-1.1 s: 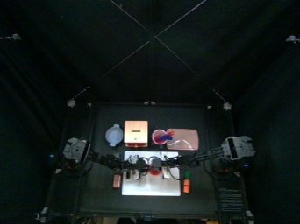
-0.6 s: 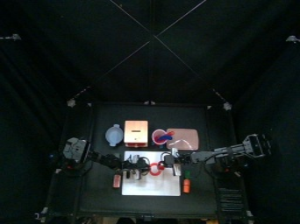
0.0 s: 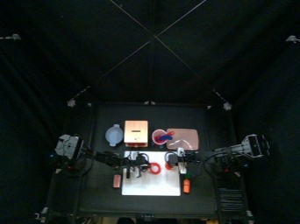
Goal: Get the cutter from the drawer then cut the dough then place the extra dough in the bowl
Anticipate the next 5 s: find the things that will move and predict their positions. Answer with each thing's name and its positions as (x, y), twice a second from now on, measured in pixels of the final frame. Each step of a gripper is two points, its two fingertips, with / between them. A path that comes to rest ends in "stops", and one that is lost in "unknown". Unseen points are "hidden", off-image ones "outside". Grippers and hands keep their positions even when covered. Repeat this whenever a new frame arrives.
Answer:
red dough ring: (155, 168) (155, 168) (155, 168) (155, 168) (155, 168) (154, 168) (154, 167) (151, 160) (147, 153) (134, 143) (118, 137)
left gripper: (151, 167)/(150, 165) (151, 167)/(150, 165) (151, 167)/(150, 165) (151, 167)/(150, 163) (152, 167)/(150, 162) (153, 167)/(152, 161) (153, 165)/(152, 161) (150, 158)/(149, 155) (147, 151)/(147, 149) (134, 142)/(133, 140) (117, 136)/(116, 134)
right gripper: (168, 166)/(168, 163) (168, 166)/(168, 164) (168, 166)/(168, 164) (168, 166)/(168, 163) (168, 166)/(168, 163) (168, 166)/(167, 162) (167, 166)/(167, 162) (167, 166)/(163, 160) (167, 166)/(160, 158) (166, 164)/(158, 155) (166, 164)/(157, 154)

